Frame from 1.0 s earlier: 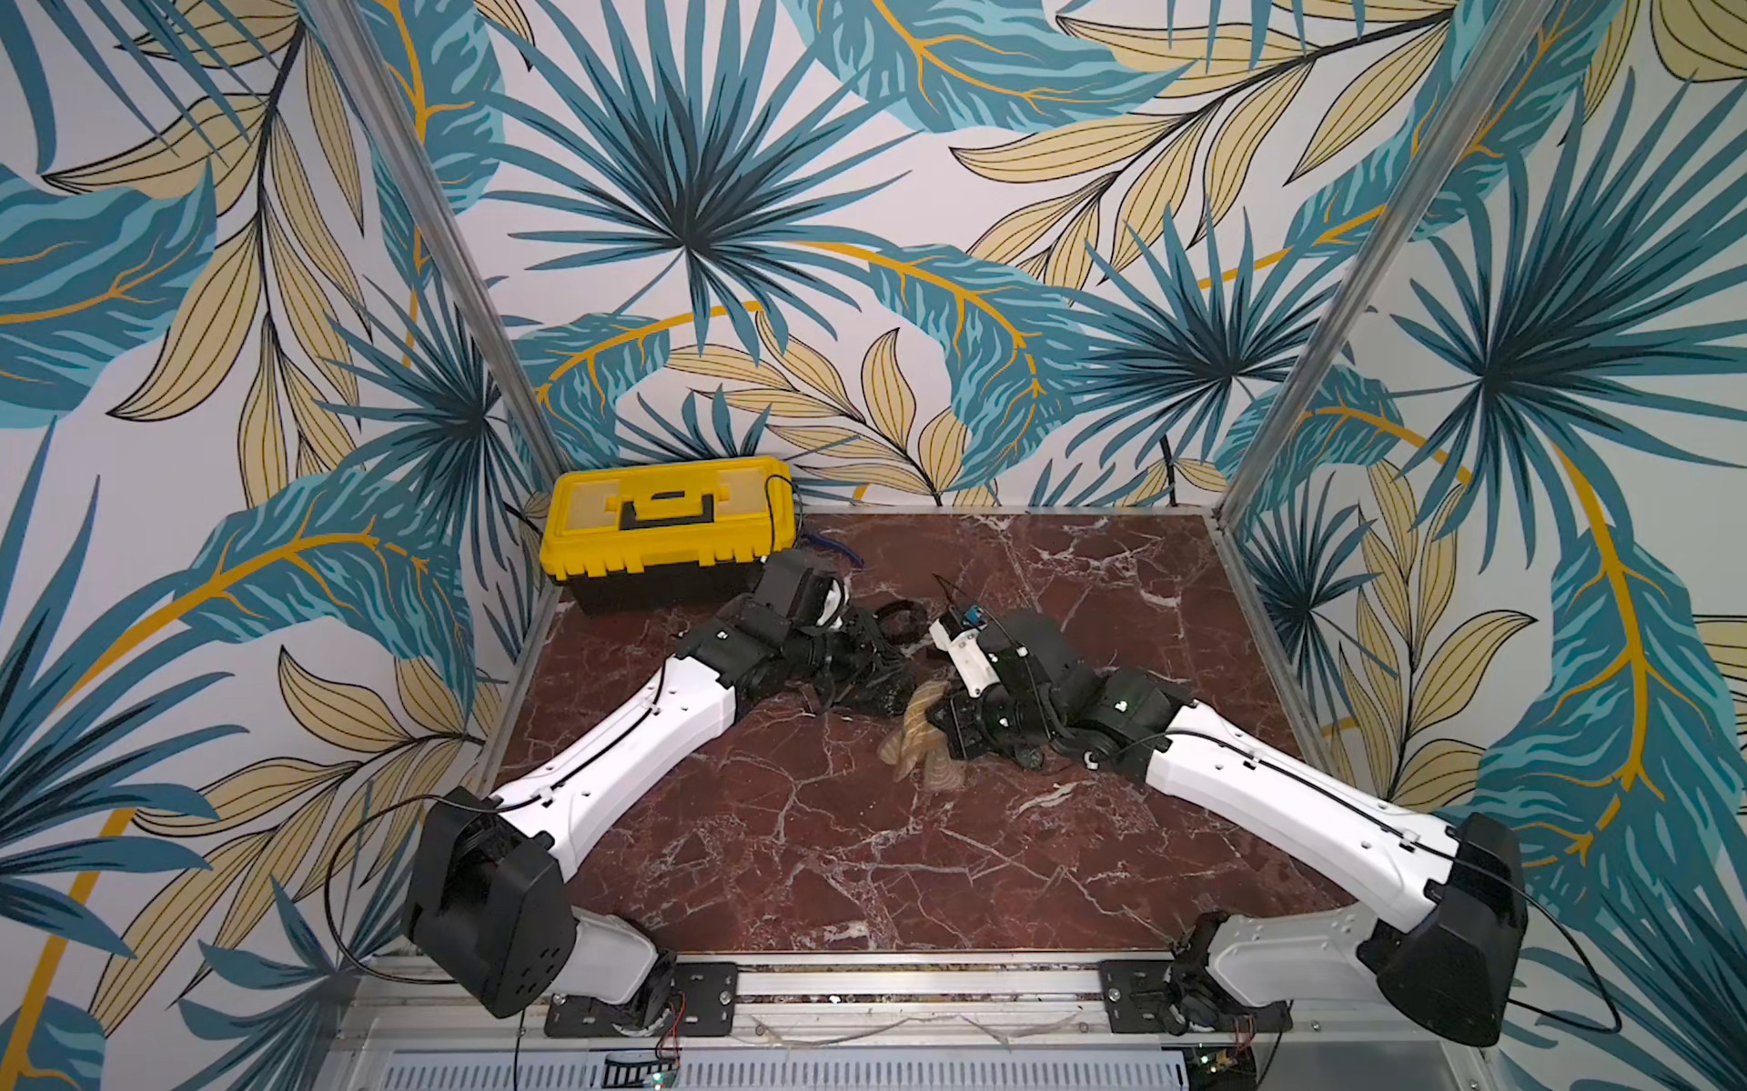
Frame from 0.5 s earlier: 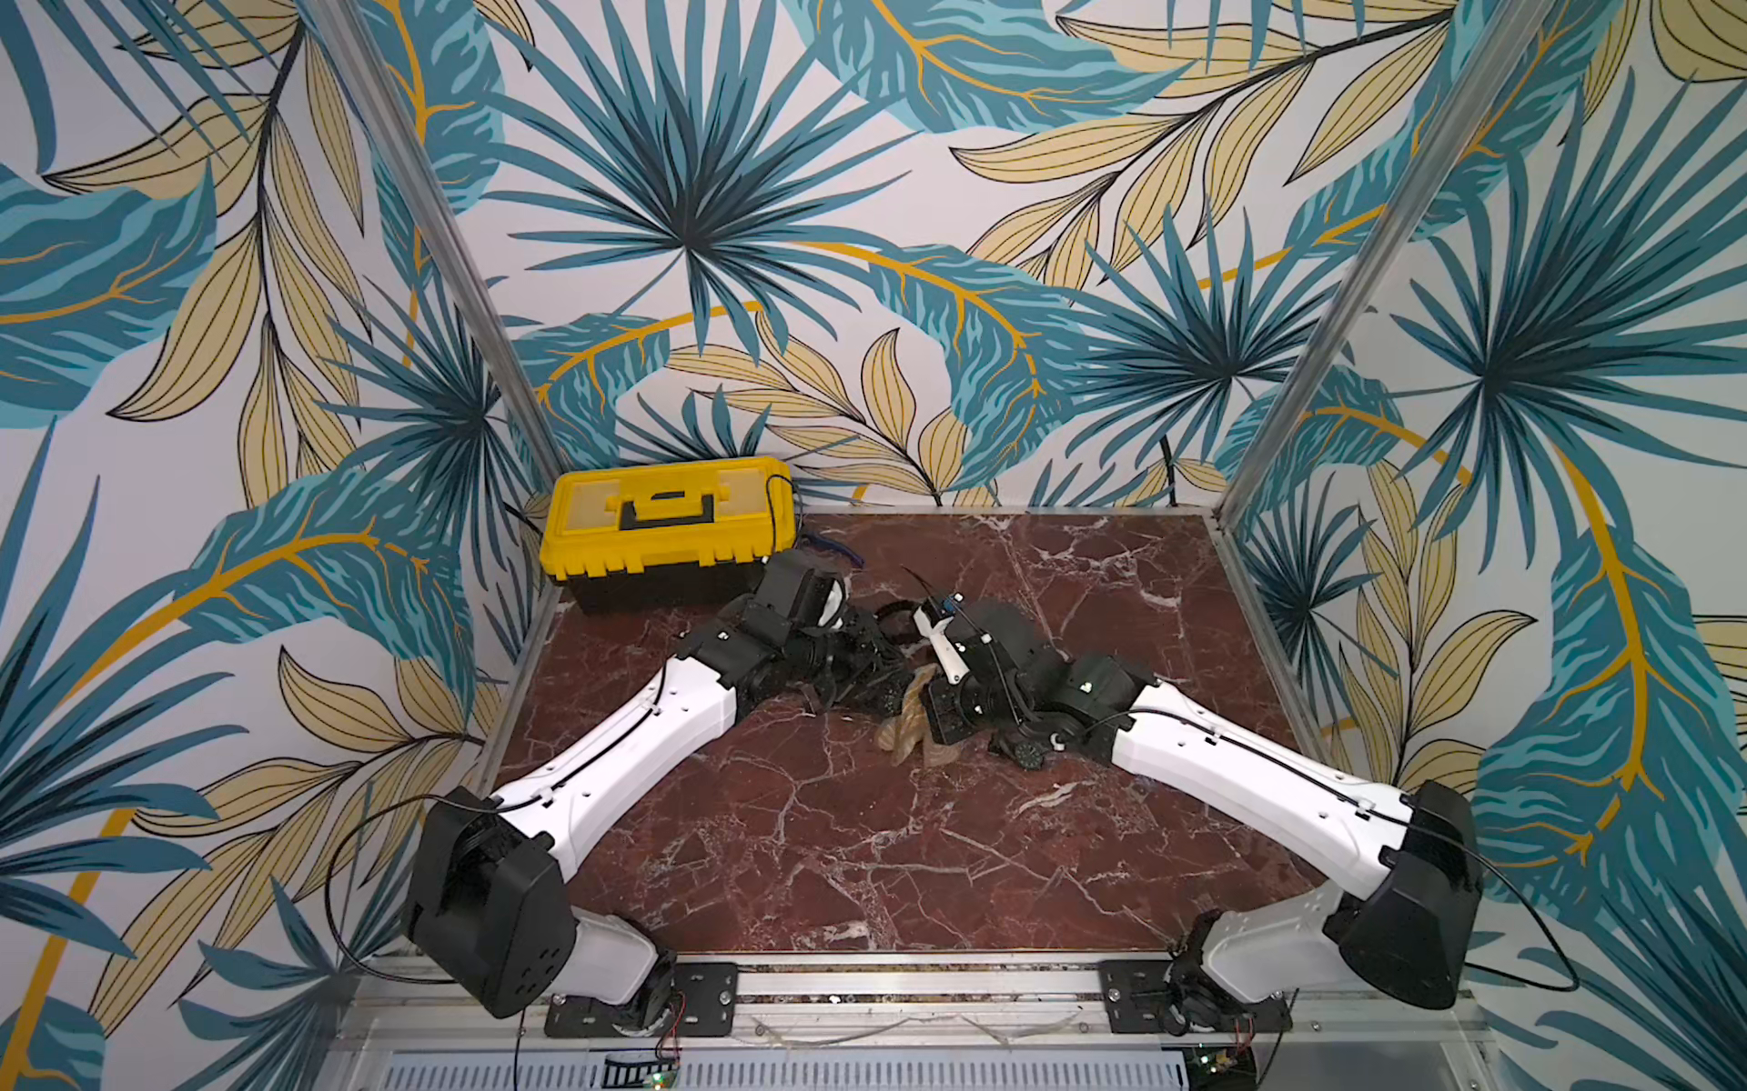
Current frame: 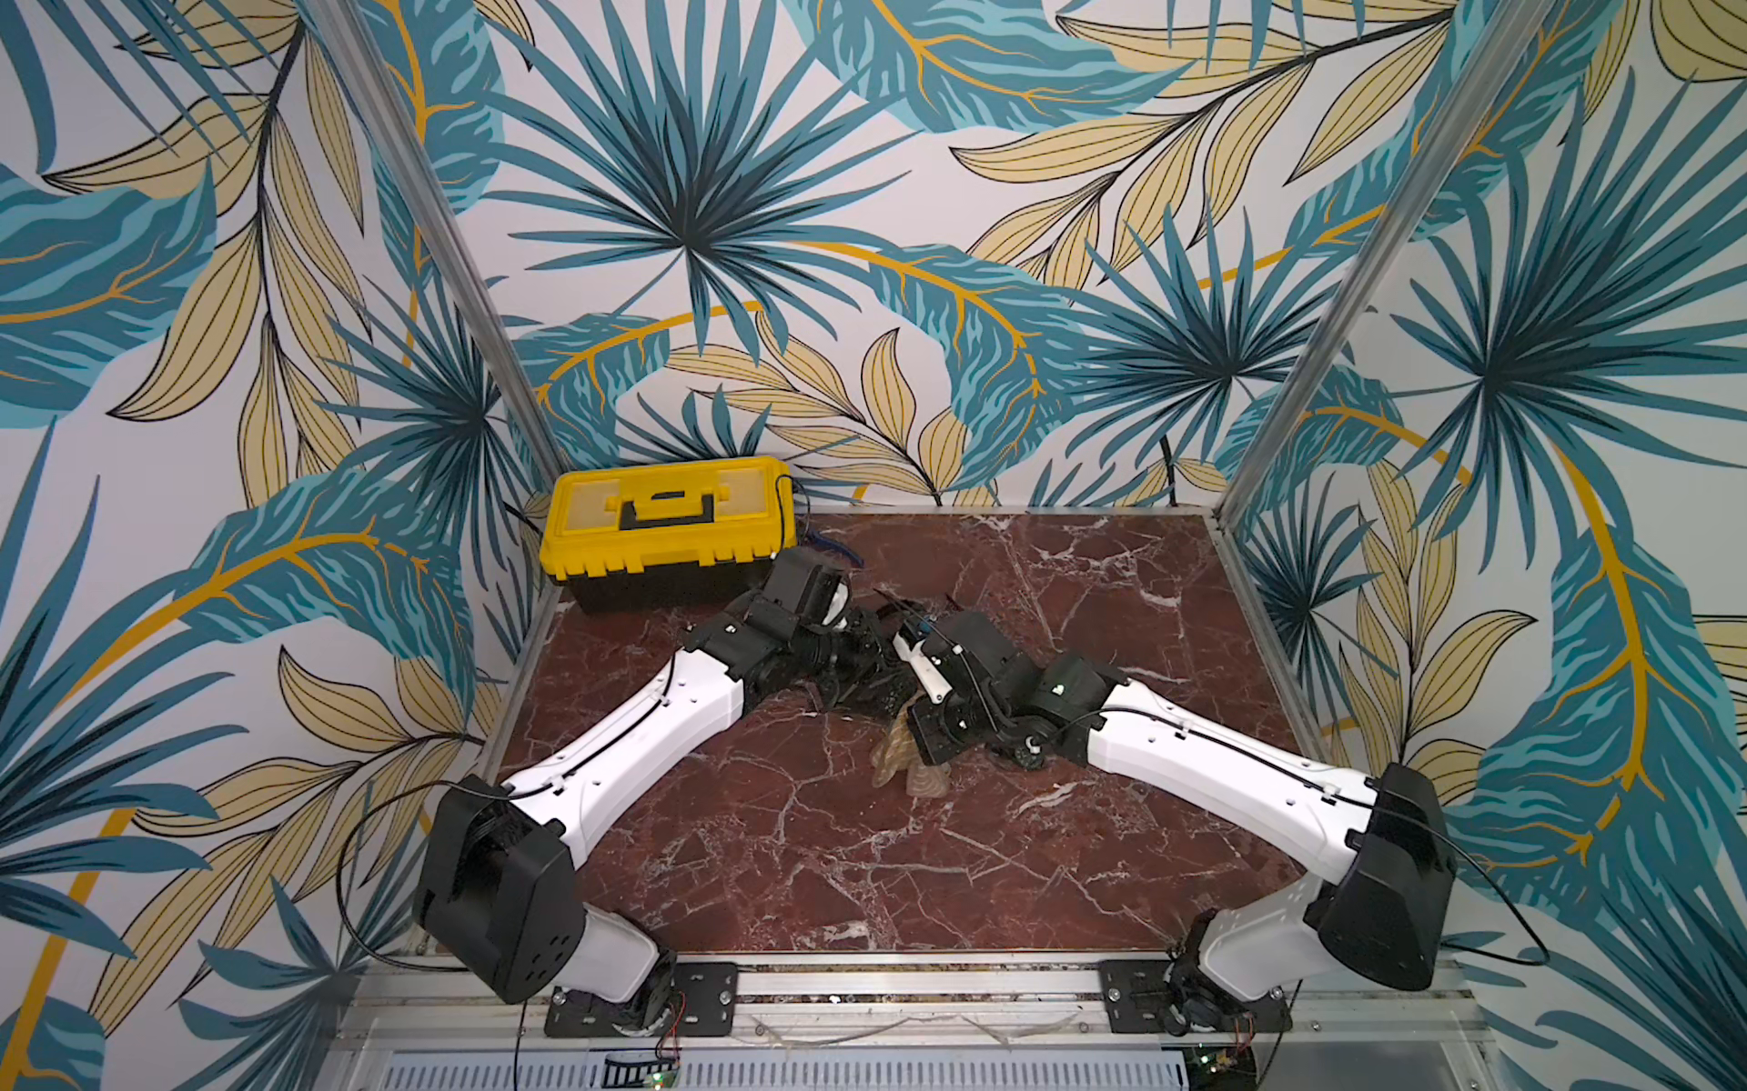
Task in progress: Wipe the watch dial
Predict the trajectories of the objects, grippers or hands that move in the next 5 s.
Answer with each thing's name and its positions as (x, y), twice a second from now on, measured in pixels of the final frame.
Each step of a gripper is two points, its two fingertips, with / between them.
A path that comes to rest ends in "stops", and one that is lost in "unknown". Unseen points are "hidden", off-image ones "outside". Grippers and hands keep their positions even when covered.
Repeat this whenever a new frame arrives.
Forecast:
robot's right gripper: (911, 730)/(912, 729) (903, 718)/(904, 718) (925, 680)/(926, 680) (917, 702)/(918, 702) (910, 702)/(911, 702) (934, 695)/(935, 695) (953, 743)/(954, 743) (884, 705)/(885, 705) (880, 732)/(881, 731) (929, 745)/(930, 744) (896, 720)/(897, 719)

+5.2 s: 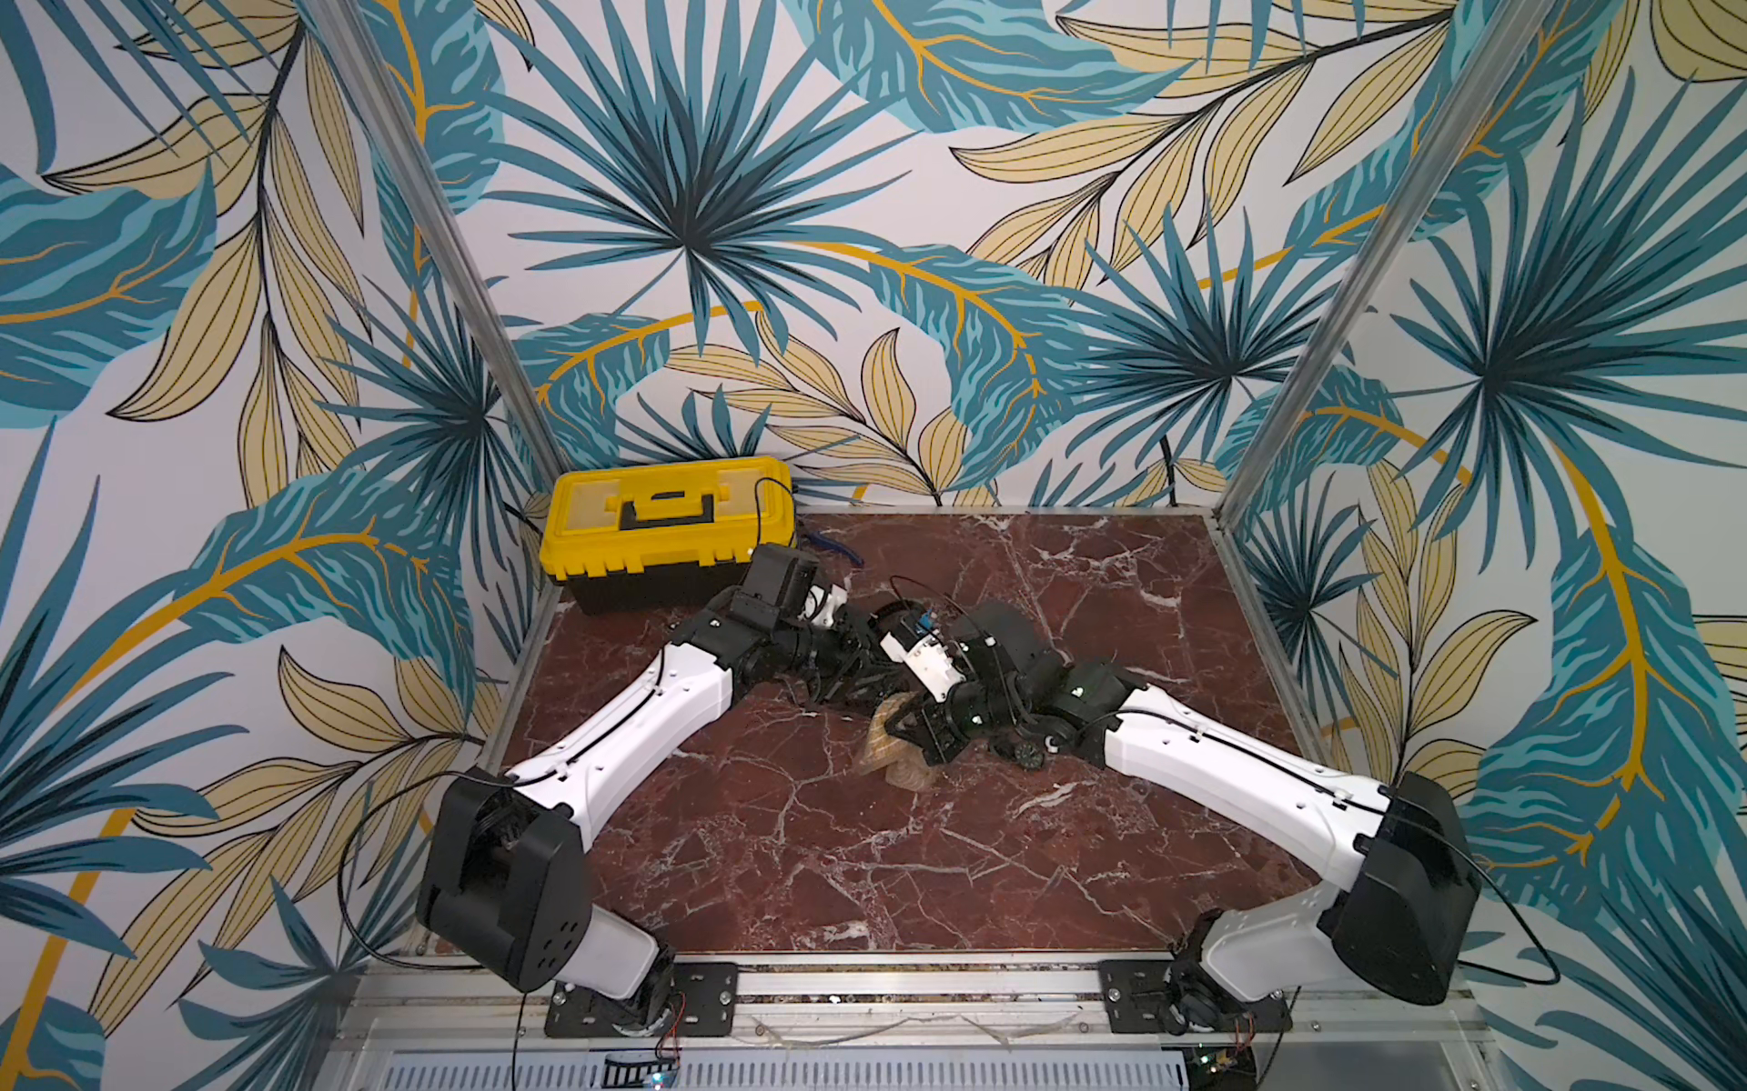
black wristwatch: (882, 676) (890, 671) (887, 663) (844, 698) (815, 725) (797, 744) (786, 756) stops
tan cloth: (898, 739) (925, 756) (904, 720) (952, 693) (990, 685) (1015, 692) (1030, 698) (1033, 703) (1078, 696) (1146, 736) (1138, 753)
robot's left gripper: (901, 666)/(903, 664) (908, 650)/(909, 648) (904, 649)/(906, 647) (871, 670)/(873, 668) (815, 716)/(817, 714) (811, 732)/(814, 730) (799, 740)/(816, 724) (789, 740)/(815, 715) (772, 731)/(800, 706) (727, 695)/(762, 672) (671, 702)/(725, 673)
robot's right gripper: (889, 733)/(890, 732) (922, 747)/(922, 746) (900, 704)/(901, 703) (940, 676)/(942, 676) (1010, 671)/(1012, 671) (1041, 673)/(1042, 673) (1040, 675)/(1041, 675) (1049, 681)/(1050, 681) (1089, 667)/(1090, 667) (1151, 695)/(1152, 695) (1112, 701)/(1178, 711)

